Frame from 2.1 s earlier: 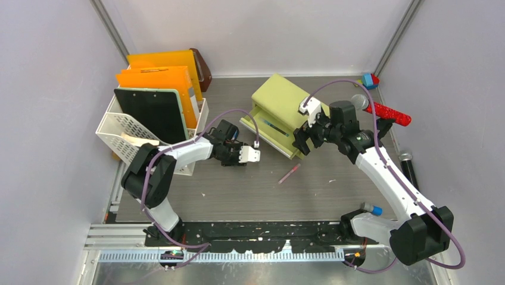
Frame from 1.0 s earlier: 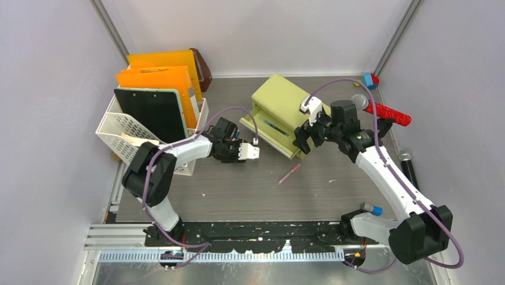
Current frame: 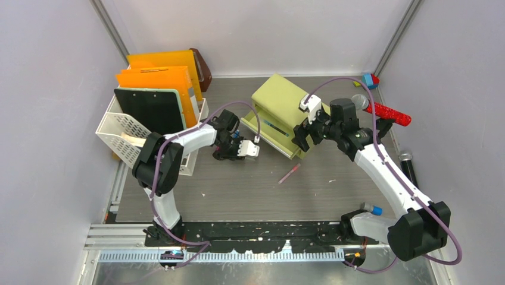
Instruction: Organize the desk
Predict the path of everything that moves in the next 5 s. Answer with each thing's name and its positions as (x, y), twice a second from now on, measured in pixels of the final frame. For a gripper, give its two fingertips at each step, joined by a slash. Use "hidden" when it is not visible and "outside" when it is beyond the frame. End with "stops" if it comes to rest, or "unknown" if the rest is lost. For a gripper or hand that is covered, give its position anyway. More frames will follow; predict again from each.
dark pen: (244, 159) (241, 163) (243, 173) hidden hidden hidden (277, 128) stops
black stamp with red handle: (219, 153) (218, 154) (217, 160) (220, 165) (225, 166) (230, 167) (233, 168) (236, 169) (241, 170) (246, 171) hidden
robot's left gripper: (235, 154)/(233, 160) (234, 158)/(232, 163) (235, 166)/(234, 167) (242, 169)/(241, 171) (258, 132)/(258, 134) (267, 120)/(265, 124) (262, 103)/(260, 124) (222, 100)/(235, 124) (178, 107)/(202, 120) (180, 115)/(203, 128) (180, 115)/(203, 128)
robot's right gripper: (293, 140)/(307, 124) (293, 140)/(307, 123) (294, 139)/(308, 123) (294, 138)/(309, 123) (295, 137)/(310, 122) (302, 135)/(319, 121) (311, 156)/(324, 136) (292, 191)/(289, 168) (282, 187)/(276, 168) (286, 185)/(280, 174) (283, 183)/(282, 181)

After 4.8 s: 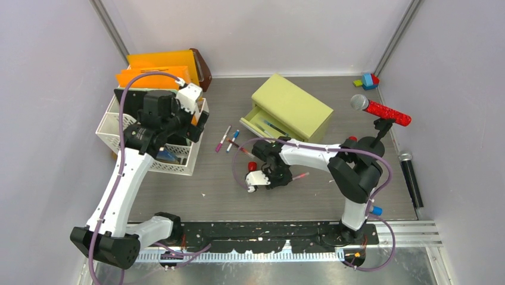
pink pen: (296, 178) (281, 166) (270, 144) (275, 134) (275, 133) (274, 133) (274, 133) (274, 133) (274, 133) (275, 132) hidden
black stamp with red handle: (252, 172) hidden (266, 172) (273, 172) (282, 171) (292, 170) (300, 167) stops
robot's left gripper: (180, 115)/(203, 128) (180, 114)/(203, 127) (181, 114)/(204, 127) (188, 121)/(209, 134) (221, 134)/(230, 154) (241, 140)/(237, 160) (243, 142)/(236, 156) (239, 148)/(236, 153) (237, 153)/(236, 155) (253, 127)/(252, 129) (266, 111)/(259, 129)
robot's right gripper: (285, 183)/(284, 181) (264, 170)/(263, 167) (254, 126)/(255, 123) (262, 129)/(267, 117) (268, 131)/(275, 117) (283, 139)/(292, 126) (286, 138)/(295, 126) (286, 138)/(295, 126) (288, 139)/(297, 127) (299, 133)/(310, 123) (305, 133)/(317, 123)

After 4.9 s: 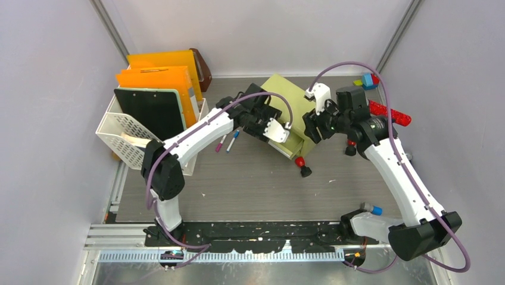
white marker with magenta cap: (223, 139) (223, 139) (223, 139) (223, 139) (219, 141) (219, 124) hidden hidden (277, 132) stops
robot's left gripper: (266, 113)/(259, 129) (226, 99)/(235, 121) (211, 123)/(224, 134) (216, 137)/(223, 143) (218, 141)/(220, 142) (211, 128)/(212, 129) (253, 125)/(253, 127) (266, 118)/(261, 132) (229, 99)/(238, 121) (216, 135)/(230, 145) (222, 144)/(233, 149)
robot's right gripper: (305, 133)/(317, 122) (303, 136)/(315, 126) (302, 141)/(313, 131) (302, 142)/(313, 132) (302, 142)/(313, 132) (303, 142)/(313, 133) (305, 138)/(317, 129) stops

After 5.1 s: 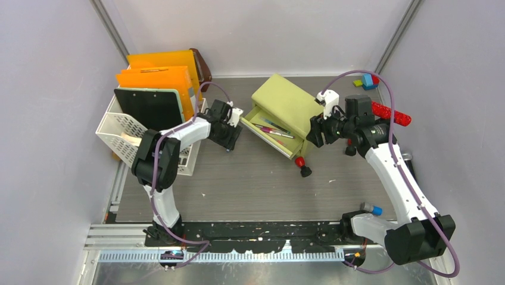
white marker with blue cap: (233, 141) (228, 139) (224, 137) (221, 136) hidden hidden hidden (270, 133) hidden hidden hidden
green upper drawer: (273, 133) (273, 133) (273, 133) (273, 133) (273, 133) (273, 133) (273, 133) (274, 132) (276, 130) (279, 125) (280, 124)
robot's left gripper: (223, 143)/(233, 148) (224, 146)/(230, 149) (224, 147)/(225, 147) (217, 131)/(218, 131) (256, 125)/(256, 126) (262, 123)/(262, 127) (256, 108)/(257, 127) (196, 100)/(215, 116) (193, 115)/(213, 129) (193, 118)/(213, 131) (203, 121)/(222, 134)
robot's right gripper: (307, 137)/(319, 130) (307, 138)/(318, 130) (307, 138)/(318, 130) (307, 138)/(318, 130) (307, 138)/(318, 130) (309, 137)/(320, 129) (308, 140)/(318, 132) (283, 162)/(288, 147) (262, 175)/(265, 161) (270, 154)/(276, 141) (276, 151)/(283, 139)

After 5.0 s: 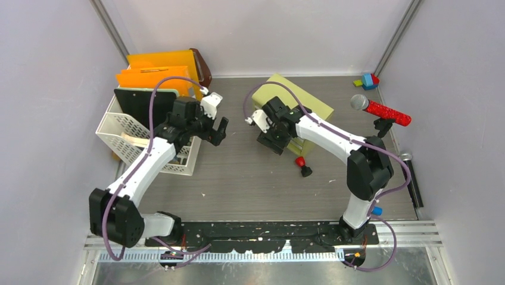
robot's left gripper: (206, 123)/(225, 135) (245, 132)/(256, 131) (266, 132)/(270, 127) (271, 127)/(274, 123) (274, 125)/(275, 123) (270, 130)/(271, 127) (262, 138)/(263, 136) (259, 144)/(262, 140) (254, 145)/(263, 141) (241, 141)/(256, 145) (229, 130)/(245, 140)
robot's right gripper: (276, 152)/(284, 139) (282, 133)/(293, 118) (292, 125)/(305, 112) (291, 125)/(304, 113) (290, 125)/(303, 113) (290, 122)/(303, 110) (290, 122)/(303, 110) (294, 126)/(307, 113) (299, 135)/(317, 118) (298, 154)/(314, 138) (305, 181)/(317, 165)

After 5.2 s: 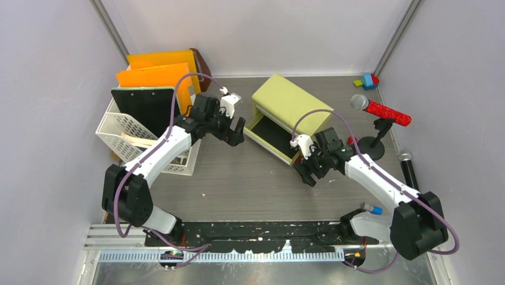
black stamp with red handle: (304, 166) hidden hidden (295, 154) hidden hidden (286, 150) stops
grey cylinder with blue cap: (372, 209) (372, 209) (372, 209) (372, 209) hidden hidden (372, 209) (372, 209) (372, 209) (365, 198) (357, 187)
robot's left gripper: (227, 129)/(243, 140) (225, 128)/(242, 140) (224, 129)/(241, 140) (220, 123)/(237, 137) (214, 122)/(232, 136) (213, 122)/(231, 137) stops
robot's right gripper: (304, 181)/(315, 167) (303, 179)/(313, 167) (305, 177)/(310, 169) (303, 169)/(308, 158) (285, 151)/(290, 142) (283, 150)/(292, 136) (325, 177)/(335, 159) (359, 209)/(363, 189) (364, 214)/(368, 196) (364, 218)/(368, 203) (359, 204)/(361, 197)

